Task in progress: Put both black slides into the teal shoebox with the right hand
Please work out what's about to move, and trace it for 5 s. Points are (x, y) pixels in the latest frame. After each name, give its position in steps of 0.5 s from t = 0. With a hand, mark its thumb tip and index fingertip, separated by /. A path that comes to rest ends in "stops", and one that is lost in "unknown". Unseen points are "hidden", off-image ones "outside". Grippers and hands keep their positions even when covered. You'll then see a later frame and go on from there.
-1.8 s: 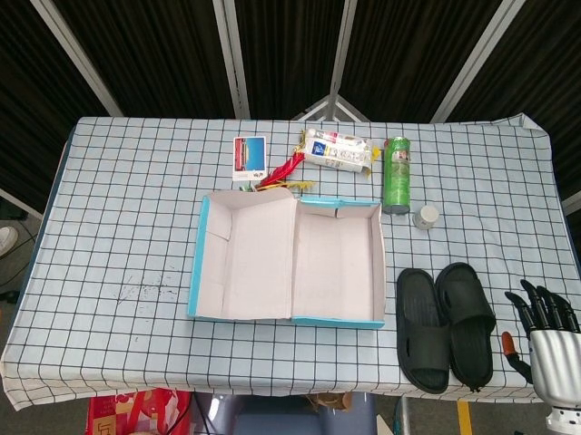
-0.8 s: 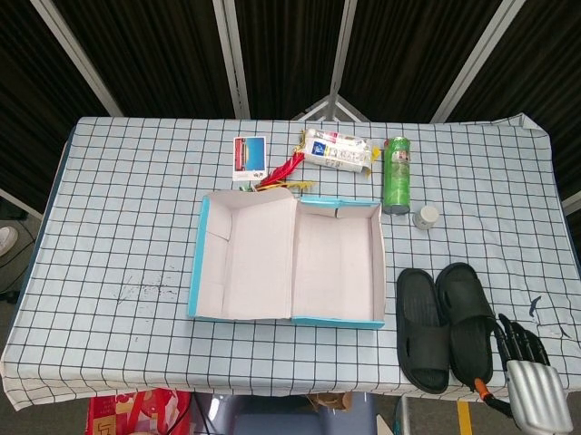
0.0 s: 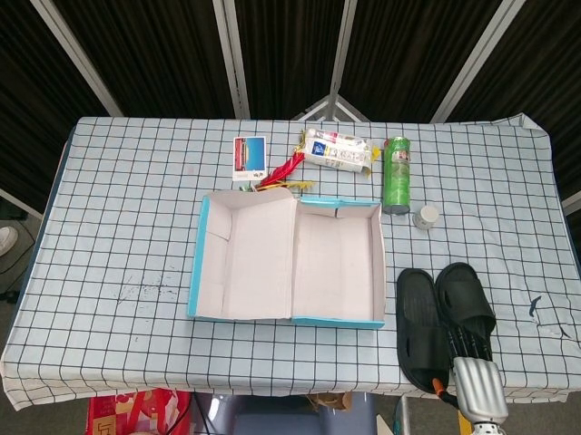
black slide sandal: (423, 330) (423, 330) (423, 329) (422, 328) (421, 328) (423, 324) (423, 299) (418, 262) (370, 253) (360, 259) (348, 268)
right robot hand: (436, 380)/(448, 327) (427, 373)/(438, 324) (427, 369)/(435, 321) (431, 370)/(438, 320) (424, 367)/(429, 321) (427, 362)/(431, 319) (429, 339)/(433, 293) (426, 304)/(430, 253) (374, 287)/(383, 238) (359, 284)/(370, 241) (347, 286)/(359, 249)

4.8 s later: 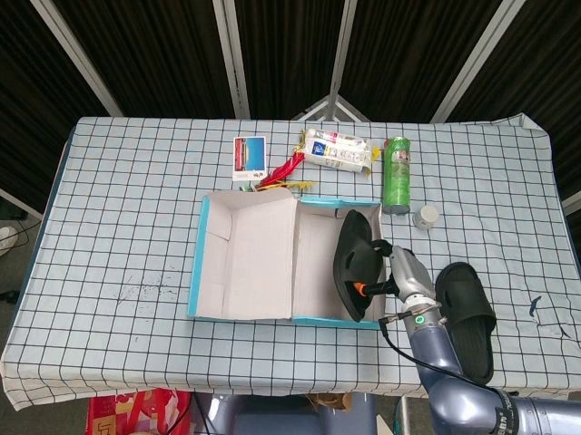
black slide sandal: (358, 266) (334, 271) (324, 266) (323, 256) (323, 258) (325, 255) (327, 258) (327, 260) (326, 262) stops
right robot hand: (355, 285)/(368, 247) (334, 288)/(346, 252) (323, 282)/(336, 247) (322, 274)/(335, 240) (322, 275)/(334, 241) (323, 275)/(336, 241) (325, 283)/(338, 247) (327, 289)/(337, 251) (324, 296)/(335, 256) (324, 300)/(333, 260) (327, 301)/(334, 260)

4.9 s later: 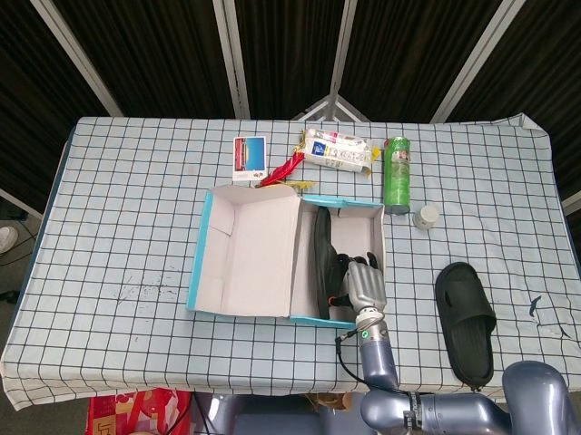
black slide sandal: (327, 264) (324, 268) (318, 269) (315, 269) stops
teal shoebox: (289, 257) (284, 261) (282, 263) stops
right robot hand: (328, 300)/(334, 259) (325, 306)/(331, 263) (320, 306)/(326, 262) (318, 306)/(325, 259) (319, 306)/(324, 256) (324, 305)/(328, 250) (345, 295)/(353, 234) (426, 289)/(438, 225) (489, 295)/(494, 232) (500, 314)/(495, 255) (494, 328)/(483, 270)

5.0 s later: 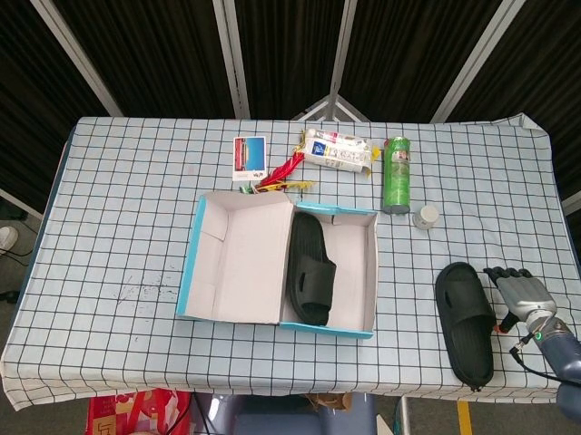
black slide sandal: (466, 324) (466, 324) (466, 324) (460, 323) (460, 313) (465, 303) (444, 279) (380, 258) (349, 253) (344, 248) (345, 254)
right robot hand: (494, 328)/(483, 270) (478, 321)/(469, 266) (478, 317)/(468, 266) (472, 314)/(467, 269) (475, 307)/(472, 262) (480, 299)/(479, 252) (462, 278)/(465, 228) (400, 258)/(404, 206) (371, 257)/(367, 204) (365, 253)/(362, 201) (365, 258)/(361, 209)

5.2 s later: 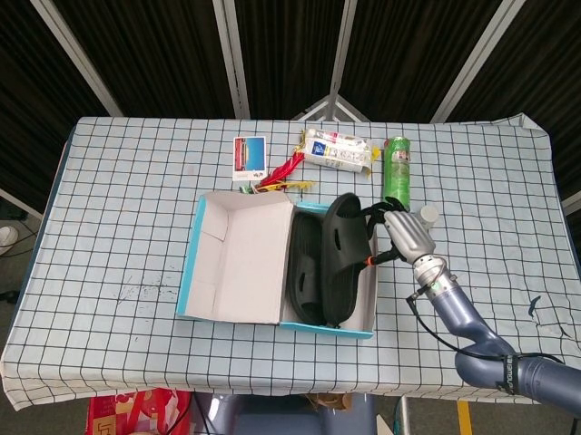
black slide sandal: (310, 269) (310, 270) (310, 272) (311, 272) (312, 275) (312, 276) (309, 279) (307, 280) stops
black slide sandal: (345, 258) (349, 267) (348, 273) (350, 275) (353, 279) (354, 280) (352, 283) stops
teal shoebox: (280, 266) (281, 266) (283, 266) (285, 267) (286, 270) (286, 271) (284, 274) (282, 275) stops
right robot hand: (365, 261)/(360, 213) (369, 272)/(364, 224) (367, 276)/(362, 229) (367, 279)/(360, 234) (370, 282)/(359, 239) (367, 283)/(358, 239) (366, 286)/(357, 240) (366, 286)/(354, 233) stops

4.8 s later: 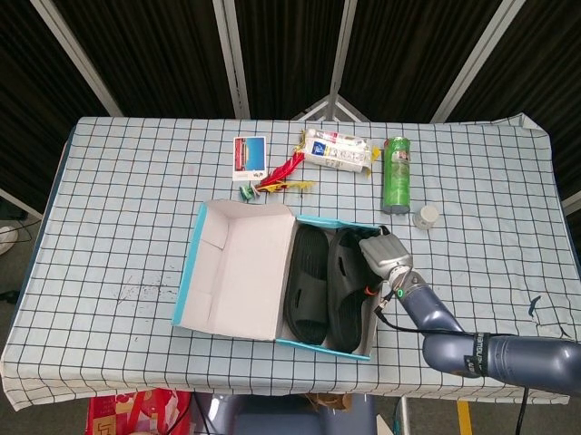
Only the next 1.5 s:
right robot hand: (365, 290)/(355, 233) (362, 284)/(351, 227) (366, 278)/(352, 223) (373, 271)/(363, 218)

